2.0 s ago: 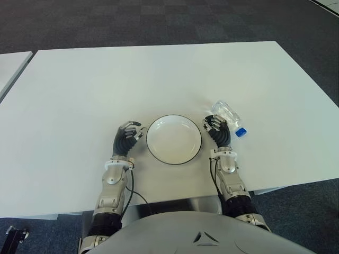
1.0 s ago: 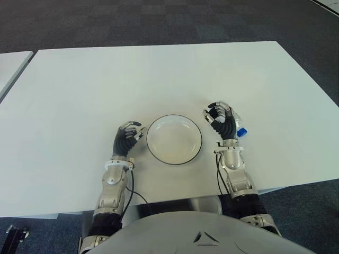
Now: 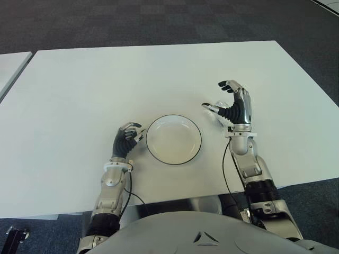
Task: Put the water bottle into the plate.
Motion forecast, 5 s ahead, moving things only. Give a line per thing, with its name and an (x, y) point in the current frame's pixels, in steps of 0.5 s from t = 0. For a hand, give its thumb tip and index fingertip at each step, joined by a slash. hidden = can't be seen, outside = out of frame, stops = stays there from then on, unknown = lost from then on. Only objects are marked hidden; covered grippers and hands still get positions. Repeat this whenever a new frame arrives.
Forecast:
clear water bottle with blue cap: (229, 118) (229, 118) (229, 118) (229, 118) (231, 117) (234, 115) (238, 114) (242, 114) (243, 113) (244, 113) (245, 112)
left robot hand: (145, 130)/(141, 126) (145, 130)/(141, 126) (144, 131)/(141, 127) (144, 130)/(140, 126) (144, 129)/(139, 126) (144, 129)/(139, 125) (143, 128)/(139, 125) (141, 128)/(137, 125) (140, 127)/(136, 125) stops
right robot hand: (202, 104)/(218, 84) (206, 100)/(227, 79) (207, 103)/(226, 90) (208, 105)/(226, 94) (209, 107)/(229, 96) (212, 110)/(233, 98) (218, 112)/(239, 99) (224, 114)/(244, 101) (224, 113)/(244, 101) (225, 112)/(245, 101) (226, 108)/(247, 99)

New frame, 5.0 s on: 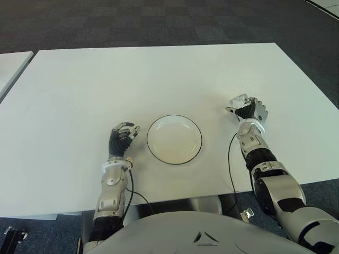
clear water bottle with blue cap: (245, 112) (237, 110) (223, 104) (207, 105) (189, 117) (180, 136) (177, 144) stops
right robot hand: (226, 108)/(247, 99) (218, 107)/(241, 97) (203, 103)/(226, 88) (185, 108)/(207, 86) (170, 128)/(184, 99) (166, 151)/(168, 120) (165, 162)/(161, 132) (164, 161)/(160, 132) (162, 160)/(158, 131) (161, 159)/(155, 130) (158, 156)/(153, 128)

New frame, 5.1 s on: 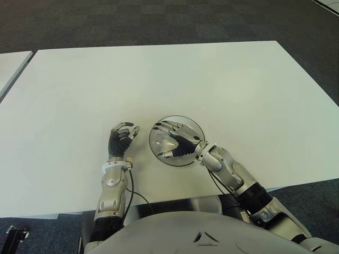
right robot hand: (158, 155)/(153, 128) (165, 140)/(167, 107) (177, 128)/(189, 89) (189, 123)/(207, 90) (197, 120)/(219, 94) (199, 122)/(217, 102) (199, 126)/(212, 109) (200, 123)/(208, 114) (200, 121)/(207, 116) stops

